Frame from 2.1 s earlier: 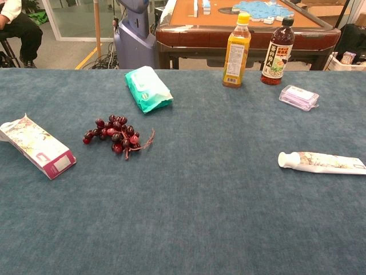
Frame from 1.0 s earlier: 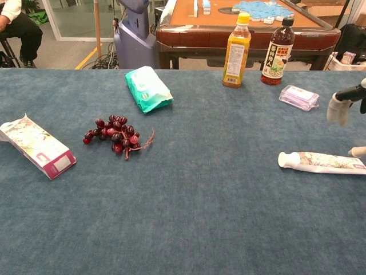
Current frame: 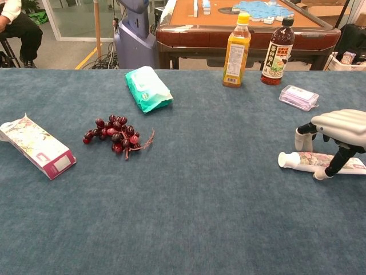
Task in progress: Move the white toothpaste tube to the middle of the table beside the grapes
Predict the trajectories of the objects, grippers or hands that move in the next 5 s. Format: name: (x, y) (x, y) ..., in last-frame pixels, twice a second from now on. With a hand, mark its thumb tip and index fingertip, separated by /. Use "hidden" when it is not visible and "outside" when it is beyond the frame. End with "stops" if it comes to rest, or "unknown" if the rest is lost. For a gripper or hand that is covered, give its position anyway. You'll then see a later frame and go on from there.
white floral toothpaste tube: (323, 163) (323, 163) (323, 165) (314, 159) (293, 137) (254, 127) (227, 129) (211, 135) (209, 140) (210, 142) (212, 141)
left robot hand: outside outside outside outside outside (26, 129)/(82, 79) (56, 145)/(120, 96) (83, 153)/(150, 110) (94, 167)/(162, 129) (96, 175)/(164, 140) (94, 178)/(162, 145)
right robot hand: (315, 175)/(299, 149) (309, 172)/(298, 150) (306, 172)/(297, 151) (293, 164)/(283, 143) (272, 144)/(258, 123) (236, 137)/(219, 116) (211, 139)/(193, 118) (195, 145)/(177, 125) (191, 151)/(173, 131) (191, 154)/(174, 134) (191, 155)/(175, 135)

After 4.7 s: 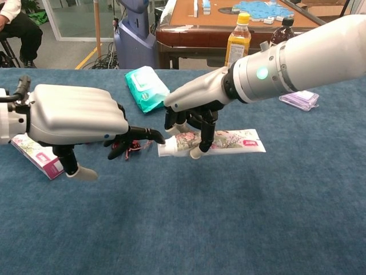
white floral toothpaste tube: (211, 143) (213, 140) (213, 137) (212, 134) (210, 130) (210, 127) (207, 123) (213, 121) (215, 137) (207, 150) (203, 153)
left robot hand: (95, 176)/(164, 143) (93, 179)/(160, 146) (92, 182)/(158, 150) (91, 186)/(158, 154) (91, 188)/(158, 156) (90, 191)/(154, 161) (91, 192)/(152, 165) (80, 178)/(141, 147) (59, 163)/(119, 127) (46, 159)/(106, 120) (32, 147)/(83, 103)
right robot hand: (192, 155)/(175, 135) (191, 155)/(175, 135) (189, 156)/(175, 137) (188, 154)/(175, 137) (186, 152)/(175, 135) (185, 149)/(173, 133) (180, 144)/(170, 126) (187, 136)/(179, 118) (200, 144)/(190, 124) (203, 145)/(181, 122) (238, 118)/(206, 79)

